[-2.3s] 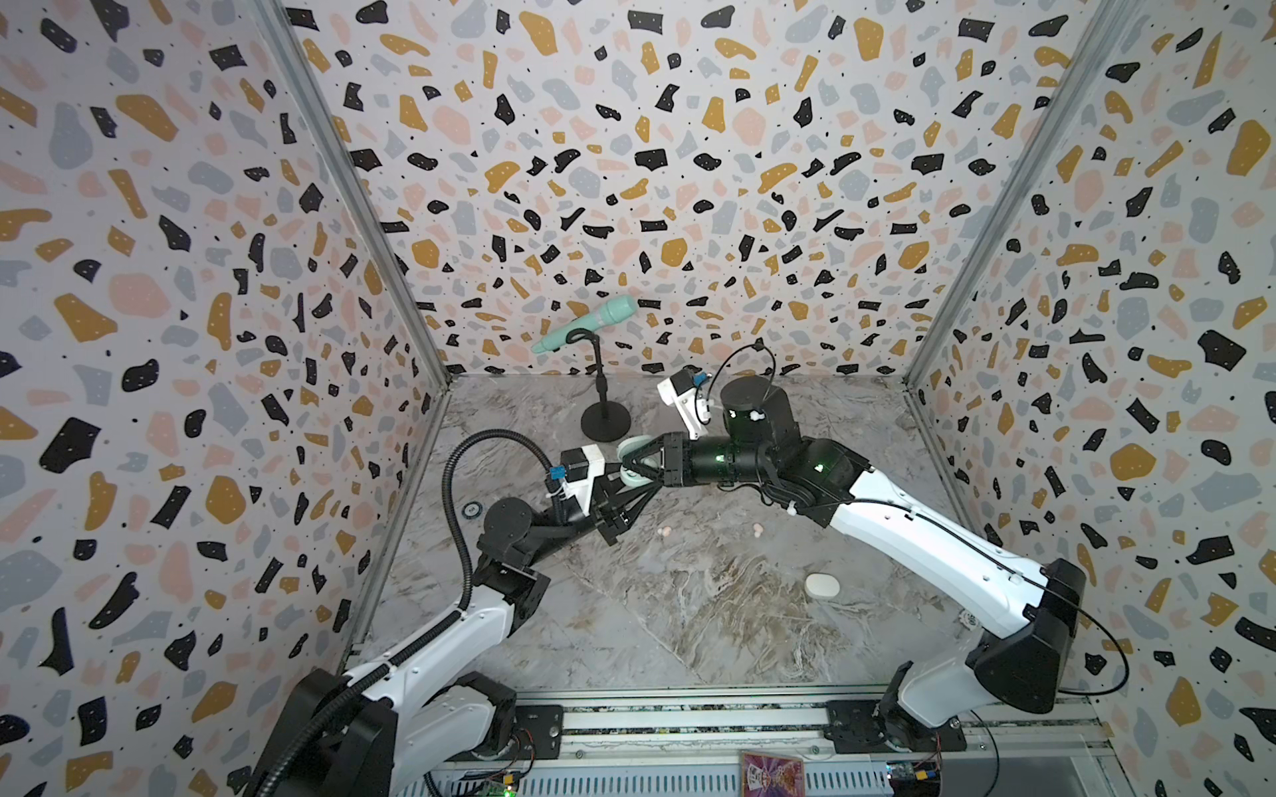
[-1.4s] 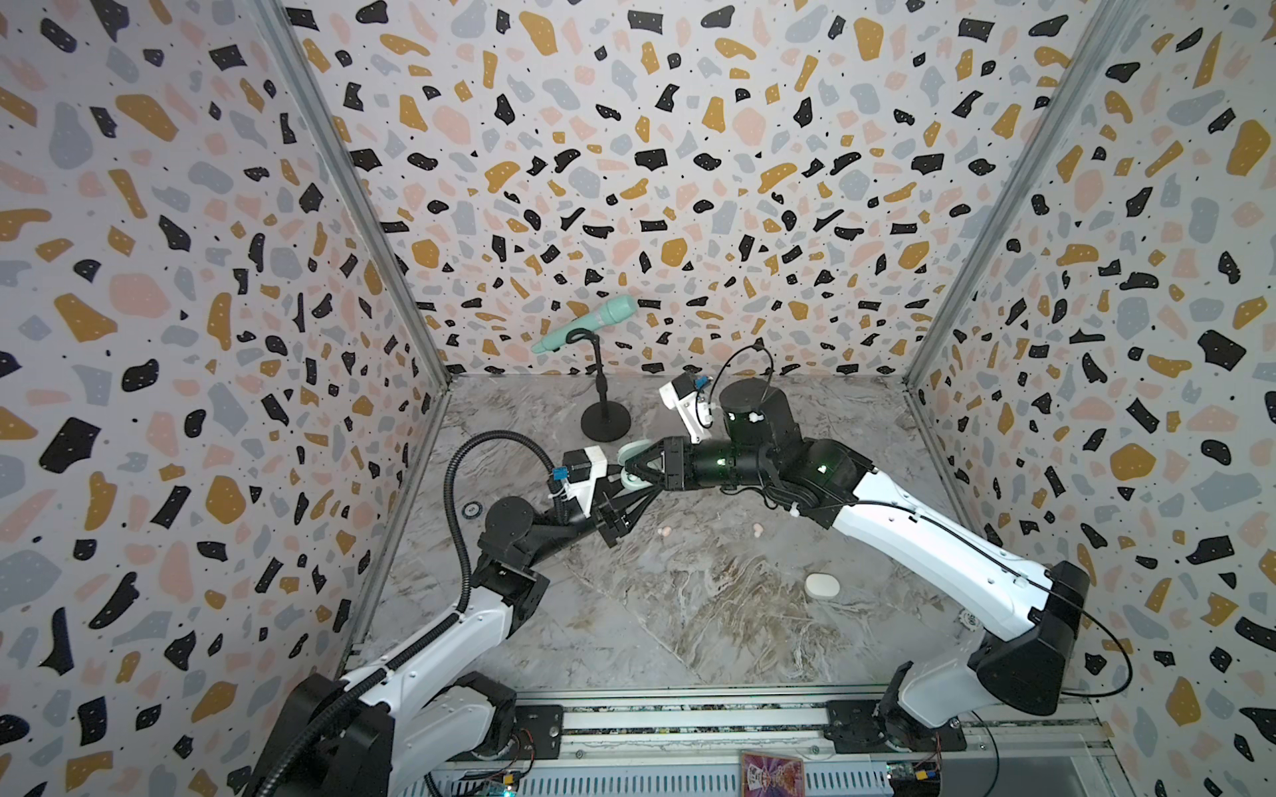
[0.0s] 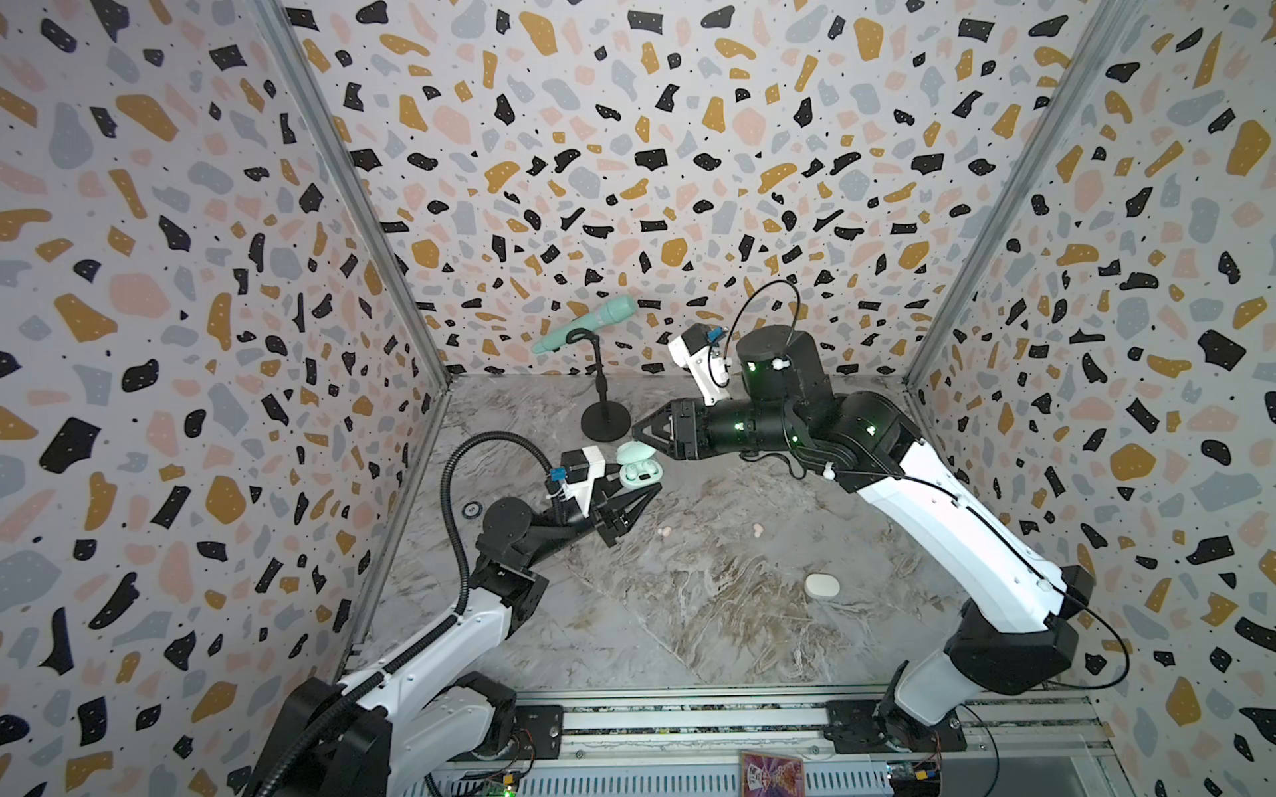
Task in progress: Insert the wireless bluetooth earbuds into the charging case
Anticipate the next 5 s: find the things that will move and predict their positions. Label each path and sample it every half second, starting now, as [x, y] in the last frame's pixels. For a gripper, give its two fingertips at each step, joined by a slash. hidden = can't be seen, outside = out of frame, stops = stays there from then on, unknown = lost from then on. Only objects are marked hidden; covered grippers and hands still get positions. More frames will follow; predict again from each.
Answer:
robot's left gripper: [646, 464]/[660, 485] [646, 464]/[660, 485] [646, 464]/[660, 485] [646, 465]/[660, 486] [647, 466]/[660, 487] [648, 469]/[661, 489] [648, 467]/[661, 487] [648, 467]/[661, 486] [647, 465]/[661, 487] [633, 461]/[662, 494] [603, 469]/[647, 495]
robot's right gripper: [634, 430]/[651, 428] [622, 436]/[643, 433] [627, 451]/[662, 445] [618, 471]/[657, 461] [619, 472]/[661, 461] [613, 478]/[657, 462] [616, 479]/[661, 459] [618, 481]/[654, 464] [620, 480]/[653, 465] [685, 467]/[717, 459] [792, 515]/[822, 519]

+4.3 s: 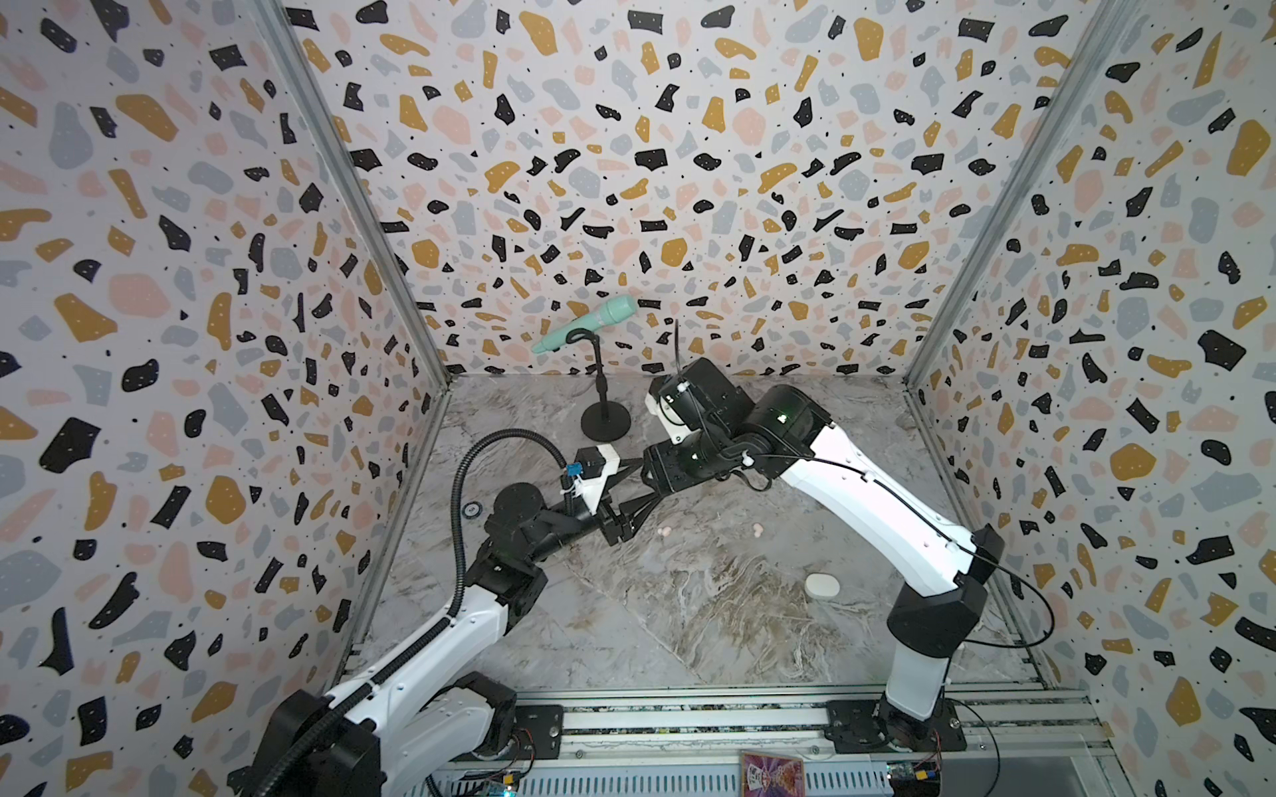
robot's left gripper: [641, 461]/[664, 491] [613, 465]/[653, 495] [595, 477]/[641, 497] [586, 477]/[633, 494] [568, 485]/[618, 495] [559, 494]/[610, 500] [551, 508]/[602, 508] [536, 515]/[586, 508] stops
robot's right gripper: [645, 476]/[678, 464] [757, 488]/[788, 488] [807, 537]/[836, 543] [804, 540]/[845, 550] [745, 501]/[787, 501] [640, 488]/[676, 477] [590, 463]/[624, 451] [594, 475]/[625, 464] [631, 497]/[664, 486] [624, 492]/[659, 481] [610, 507]/[644, 497]

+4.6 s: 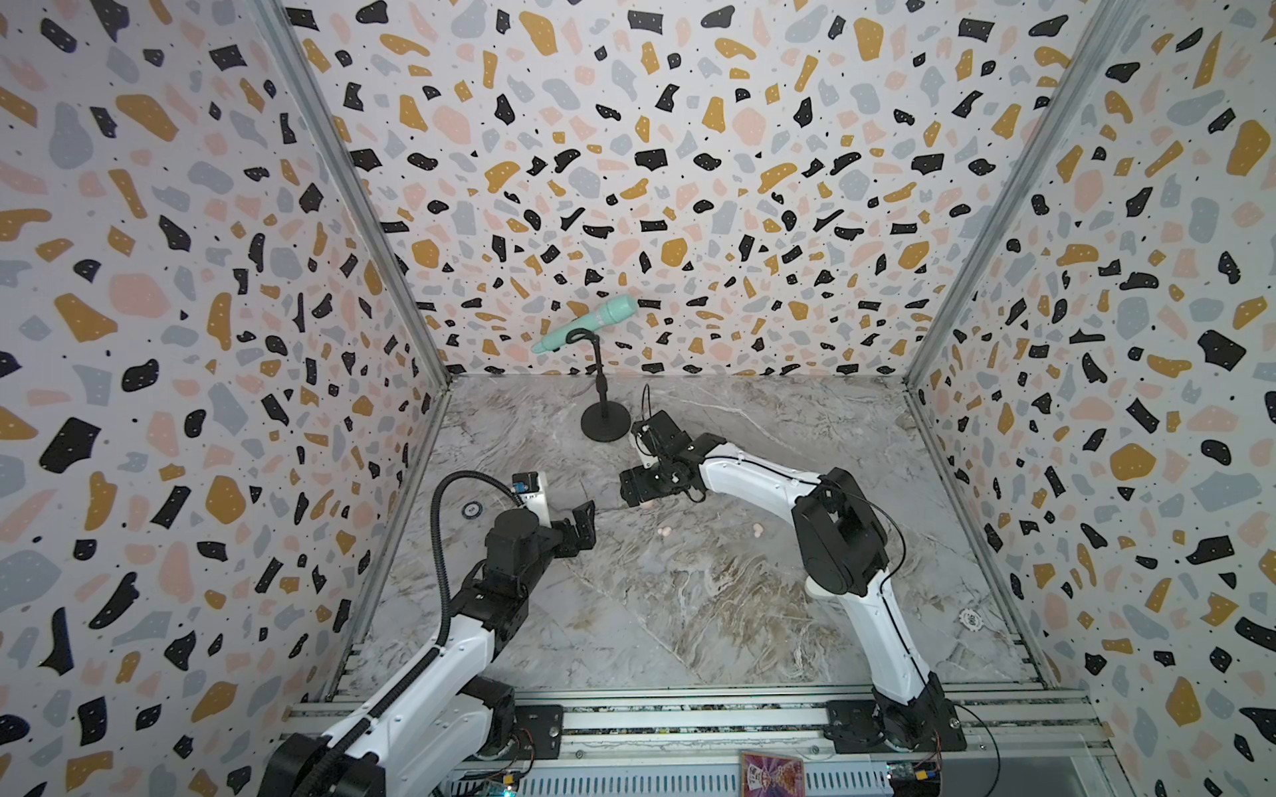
robot's left gripper: [542, 509]/[591, 505] [540, 509]/[589, 504] [526, 512]/[577, 505] [525, 514]/[575, 506] [524, 514]/[575, 506] [524, 514]/[575, 506] [524, 514]/[575, 506] [552, 513]/[600, 512] [650, 518]/[686, 548] [699, 505]/[724, 547] [709, 511]/[726, 546]
robot's right gripper: [621, 494]/[656, 484] [604, 513]/[638, 502] [590, 503]/[625, 487] [600, 509]/[635, 494] [600, 498]/[632, 486] [603, 503]/[631, 492] [607, 503]/[633, 493] [637, 500]/[664, 491] [689, 487]/[718, 481] [702, 503]/[732, 499] [693, 514]/[722, 509]

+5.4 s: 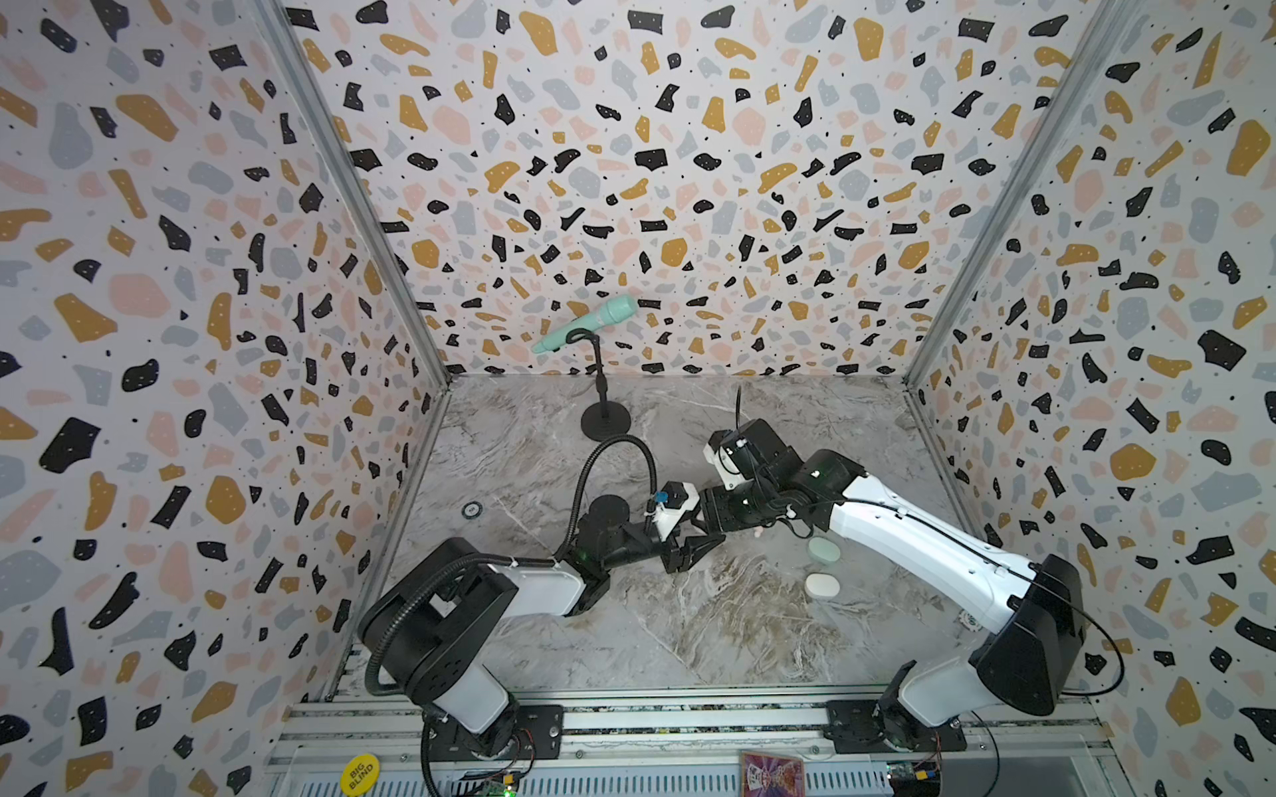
robot's right gripper: [692, 520]/[721, 514] [691, 520]/[720, 515] [690, 518]/[719, 514] [690, 516]/[718, 513] [691, 515]/[719, 512] [692, 515]/[719, 512] [692, 516]/[720, 513] [692, 516]/[719, 513] [691, 518]/[722, 515] [701, 509]/[741, 503] [710, 539]/[740, 504]

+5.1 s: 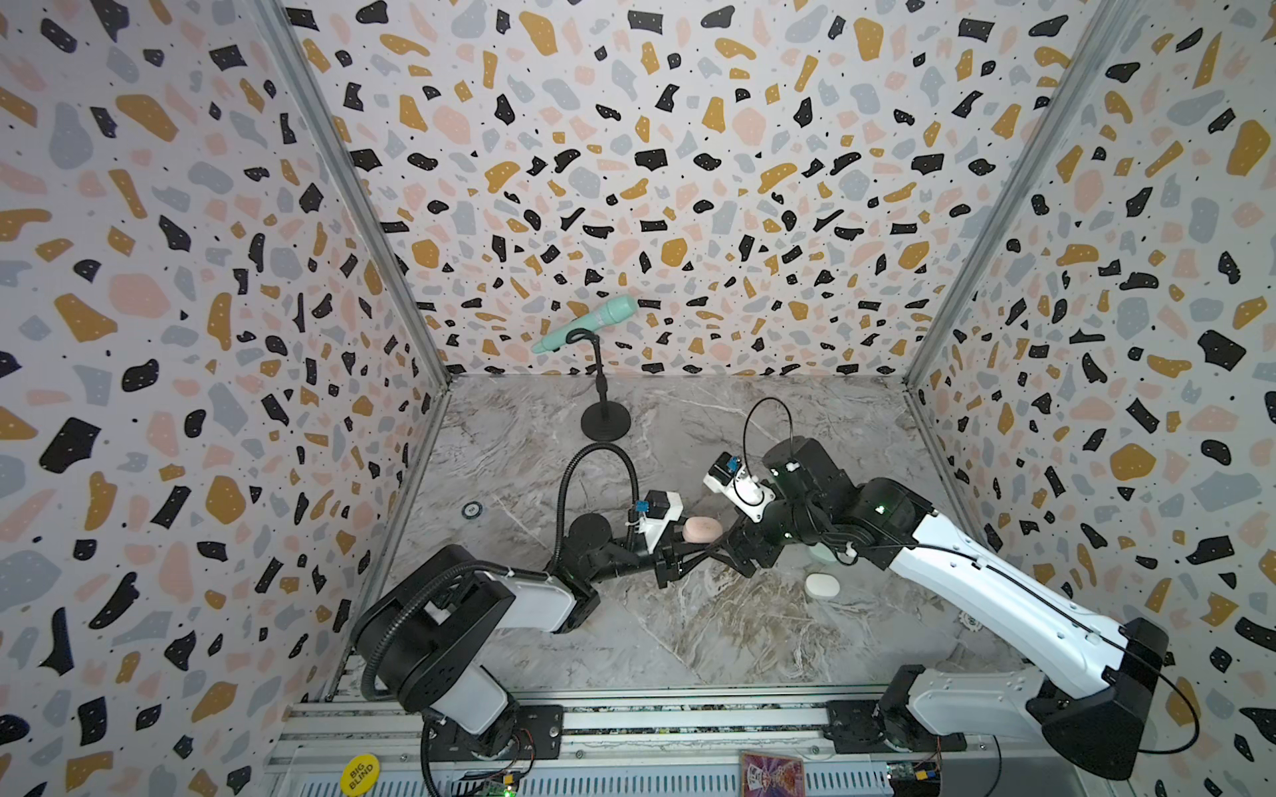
robot's right gripper: [709, 551]/[736, 512] [705, 544]/[731, 505] [706, 540]/[733, 502] [709, 523]/[740, 487] [711, 509]/[746, 475] [736, 487]/[779, 465] [744, 534]/[783, 536] [739, 533]/[772, 537] [734, 526]/[764, 532] [729, 525]/[758, 532] [721, 522]/[749, 528]

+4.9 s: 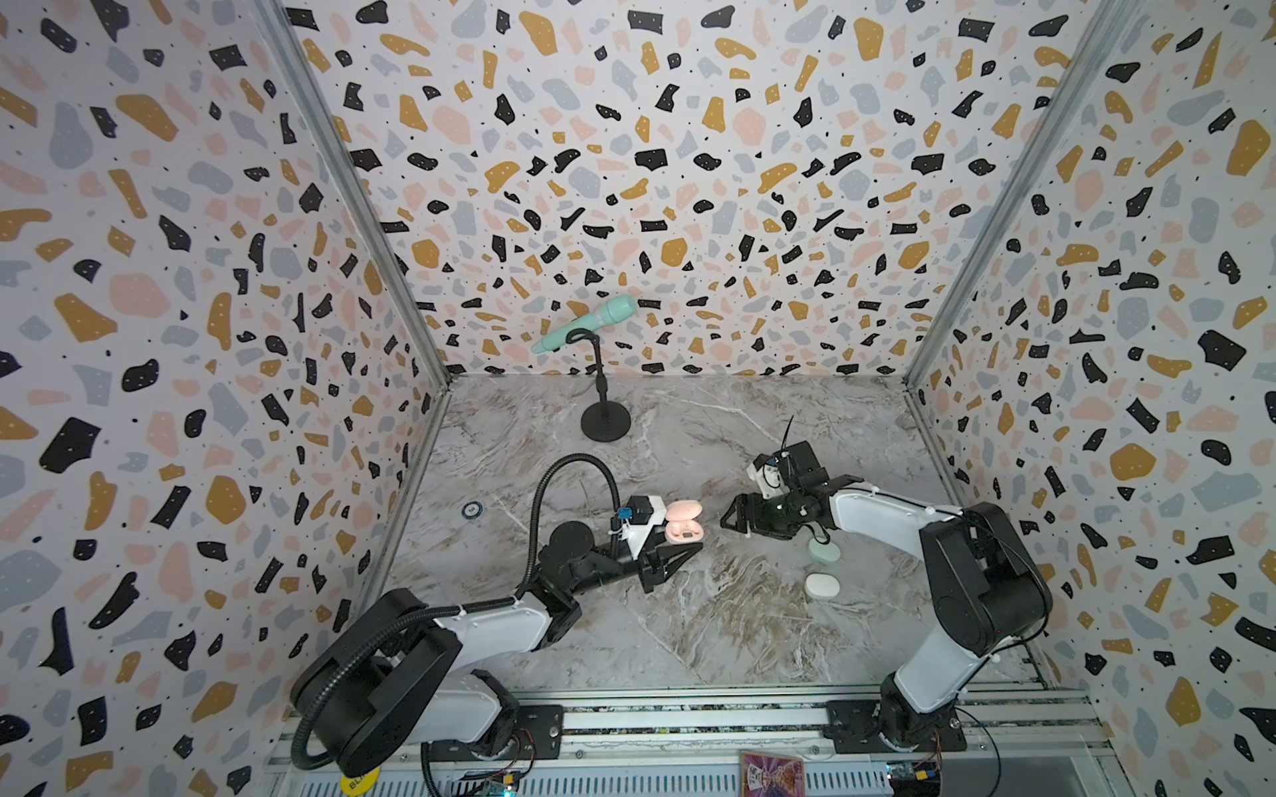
pink earbud: [748, 530] [742, 529] [740, 528] [740, 528] hidden hidden hidden [742, 512] [747, 507] [720, 522] [712, 524]
robot's left gripper: [691, 525]/[701, 545] [690, 525]/[701, 545] [690, 525]/[701, 545] [690, 525]/[701, 545] [690, 525]/[701, 545] [690, 525]/[701, 545] [689, 524]/[700, 544] [693, 521]/[702, 541] [703, 515]/[711, 536] [713, 518]/[720, 540] [718, 520]/[724, 543]
robot's right gripper: [722, 523]/[750, 529] [722, 522]/[748, 527] [724, 520]/[744, 519] [725, 524]/[742, 522] [725, 531]/[740, 528] [729, 532]/[738, 530] [731, 532]/[737, 530] [738, 509]/[743, 508] [746, 499]/[749, 498] [718, 517]/[720, 515] [711, 518]/[712, 515]

